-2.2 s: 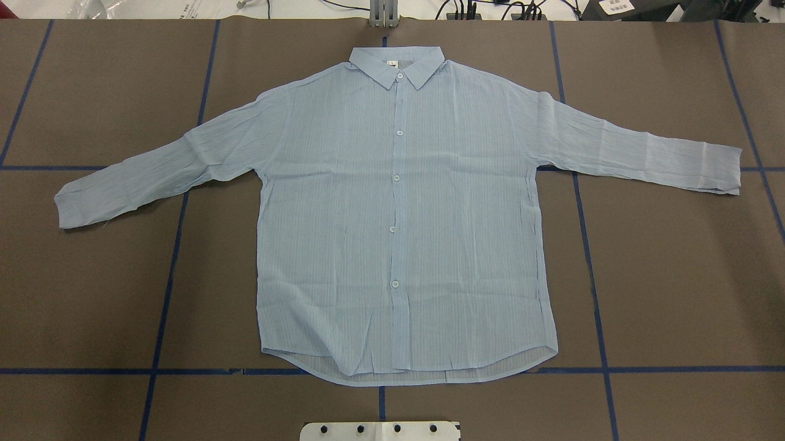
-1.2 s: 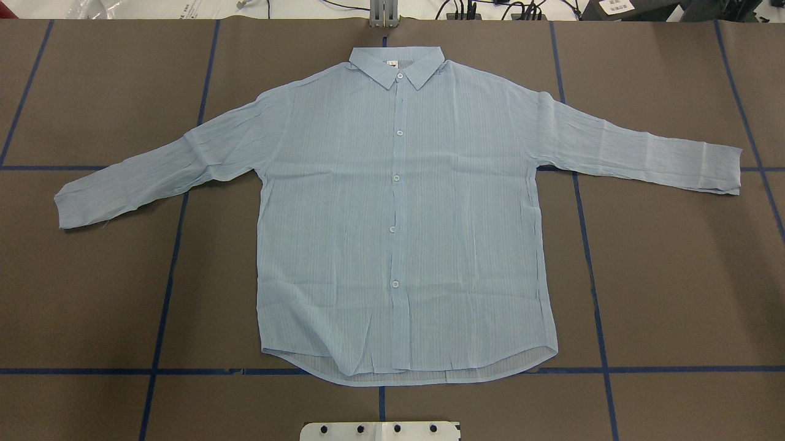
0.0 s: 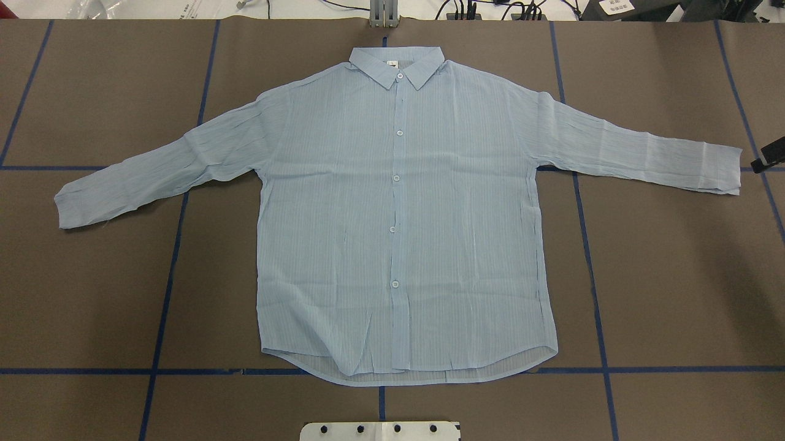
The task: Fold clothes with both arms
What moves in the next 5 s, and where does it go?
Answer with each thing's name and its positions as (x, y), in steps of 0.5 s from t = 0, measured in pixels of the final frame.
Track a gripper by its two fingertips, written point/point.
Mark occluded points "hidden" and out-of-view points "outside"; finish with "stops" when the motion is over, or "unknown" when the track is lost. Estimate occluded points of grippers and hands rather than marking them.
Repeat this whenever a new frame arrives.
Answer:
light blue button-up shirt: (400, 208) (400, 208) (400, 208) (400, 208) (400, 208) (400, 208) (400, 208) (399, 208) (393, 208) (383, 210) (377, 213)
robot's right gripper: (757, 168)/outside (731, 162)/(768, 155) (723, 171)/(761, 161) (724, 180)/(757, 172) (723, 186)/(751, 179) (724, 187)/(744, 182) (728, 182)/(732, 181) (716, 167)/(717, 167) (660, 124)/(661, 124) (510, 99)/(511, 99) (402, 94)/(403, 94)

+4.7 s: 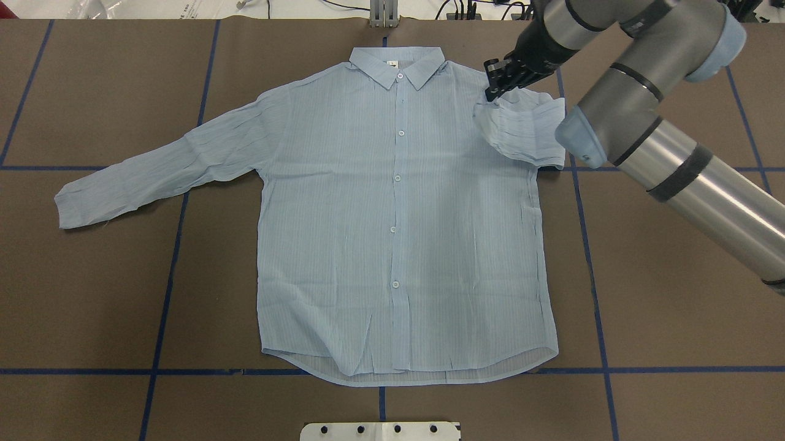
robot's left gripper: outside outside outside outside outside outside outside/(44, 201) (21, 214)/(64, 199) (31, 214)/(69, 201) (45, 219)/(80, 208) (46, 222)/(78, 212)
robot's right gripper: (453, 94)/(454, 94) (375, 102)/(376, 102) (334, 139)/(340, 137) (293, 163)/(327, 151) (311, 139)/(357, 129) (432, 112)/(479, 112) (525, 104)/(573, 103) (559, 112)/(608, 106) stops

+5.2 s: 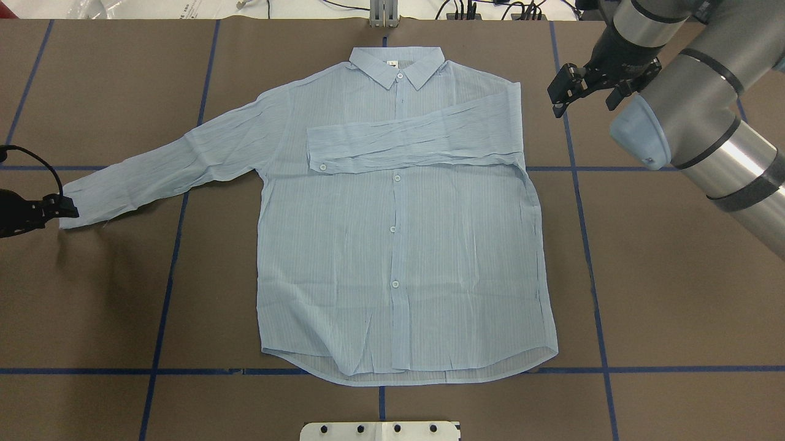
light blue button-up shirt: (373, 216) (373, 216) (373, 216) (373, 216) (373, 216) (373, 216) (374, 216) (376, 214) (379, 213) (390, 215) (401, 219)
robot's left gripper: (45, 223)/(77, 214) (45, 225)/(74, 216) (49, 228)/(77, 220) (54, 228)/(77, 221) (62, 228)/(79, 224) (68, 226)/(78, 223) (80, 215)/(80, 215) (58, 151)/(58, 151) (113, 63)/(114, 63) (247, 38)/(247, 38) (372, 59)/(372, 59)
robot's right gripper: (557, 115)/(606, 108) (558, 114)/(606, 107) (560, 115)/(609, 108) (561, 116)/(610, 109) (562, 116)/(610, 109) (562, 116)/(611, 109) (564, 117)/(613, 110) (569, 119)/(618, 113) (594, 123)/(643, 117) (632, 128)/(682, 122) (657, 130)/(707, 124)

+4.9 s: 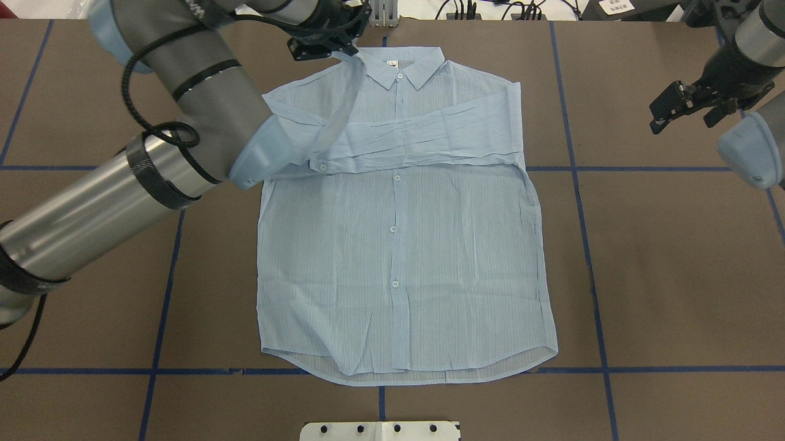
robot's left gripper: (348, 50)/(348, 50) (397, 97)/(398, 96) (429, 141)/(430, 141) (466, 164)/(488, 154) (426, 160)/(468, 142) (400, 149)/(438, 132) (400, 156)/(437, 140) (411, 164)/(449, 148) (415, 165)/(452, 149) (422, 162)/(459, 146) (459, 154)/(499, 137)

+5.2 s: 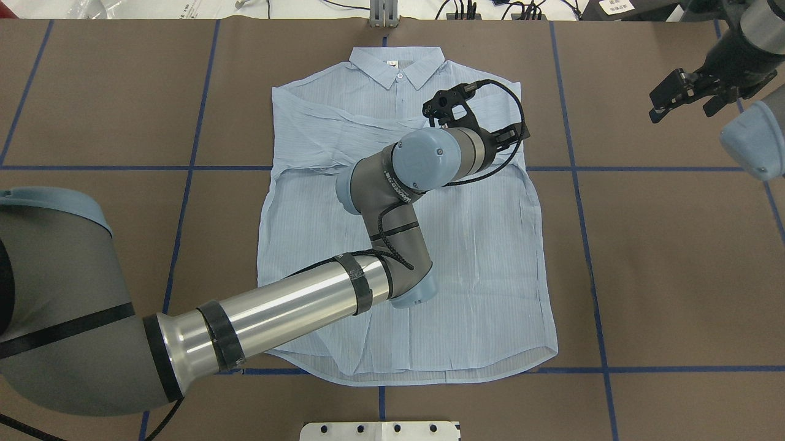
robot's left gripper: (474, 153)/(516, 135) (479, 143)/(522, 124) (390, 169)/(434, 152) (282, 206)/(331, 197) (221, 228)/(272, 220) stops
robot's right gripper: (654, 119)/(704, 113) (649, 117)/(699, 111) (631, 136)/(682, 136) (605, 209)/(651, 212) (567, 288)/(613, 292) (544, 335)/(589, 336) (544, 340)/(588, 340) (546, 341)/(591, 341) (544, 350)/(587, 349) (540, 352)/(576, 351) (540, 351)/(565, 350)

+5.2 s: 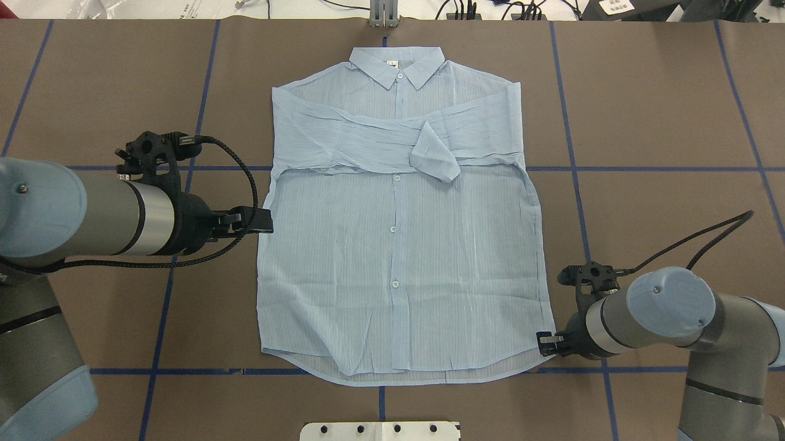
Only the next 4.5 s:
robot's left gripper: (219, 233)/(270, 225) (219, 233)/(269, 226) (218, 235)/(268, 227) (226, 267)/(275, 256) (250, 331)/(298, 315) (254, 350)/(296, 335) (257, 344)/(291, 331) (259, 343)/(288, 333) (264, 344)/(291, 335) (279, 339)/(284, 337)
robot's right gripper: (543, 351)/(561, 350) (548, 347)/(557, 346) (553, 340)/(553, 340) (551, 331)/(551, 331) (551, 327)/(551, 327) (551, 323)/(551, 323) (552, 320)/(552, 320) (553, 320)/(553, 320) (556, 314)/(556, 314) (558, 313)/(558, 313)

